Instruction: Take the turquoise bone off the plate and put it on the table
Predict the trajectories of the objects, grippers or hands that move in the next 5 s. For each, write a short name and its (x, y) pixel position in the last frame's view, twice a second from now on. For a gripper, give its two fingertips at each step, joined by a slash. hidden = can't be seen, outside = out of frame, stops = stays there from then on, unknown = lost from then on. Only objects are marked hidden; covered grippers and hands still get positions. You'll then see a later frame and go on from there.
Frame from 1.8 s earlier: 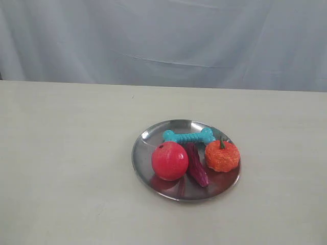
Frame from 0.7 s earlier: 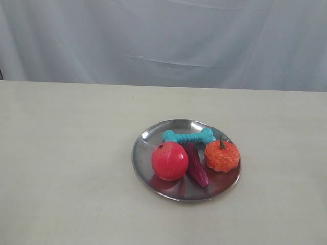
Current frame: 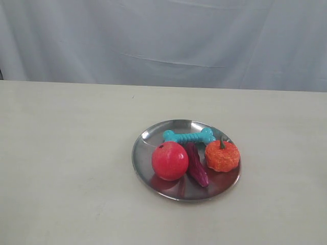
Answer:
robot's right gripper: outside outside outside (271, 4)/(271, 4) (226, 67)/(226, 67) (238, 93)/(238, 93) (226, 118)/(230, 112) (203, 127)/(209, 114) (196, 138)/(201, 125) (193, 137)/(197, 126) (192, 144)/(196, 132)

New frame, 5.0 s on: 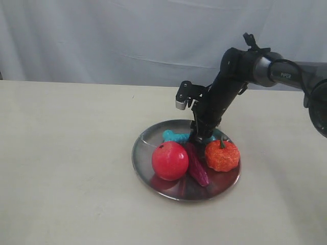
turquoise toy bone: (189, 138) (189, 136) (194, 90) (205, 56) (238, 74) (271, 91) (282, 117) (261, 146) (259, 148) (262, 150) (262, 150)
round metal plate: (186, 160) (182, 158) (180, 156) stops
red apple: (170, 161) (163, 156) (160, 153) (157, 150) stops
purple sweet potato: (197, 165) (190, 164) (186, 162) (183, 160) stops
orange toy pumpkin: (222, 156) (218, 158) (215, 157) stops
robot's right gripper: (192, 144)/(196, 132) (191, 142)/(194, 133) (187, 106)/(192, 98) (206, 46)/(216, 39) (281, 28)/(295, 27) (297, 64)/(311, 62) (280, 128)/(293, 126) (255, 147)/(267, 145) (250, 147)/(266, 144) (255, 128)/(270, 126) outside

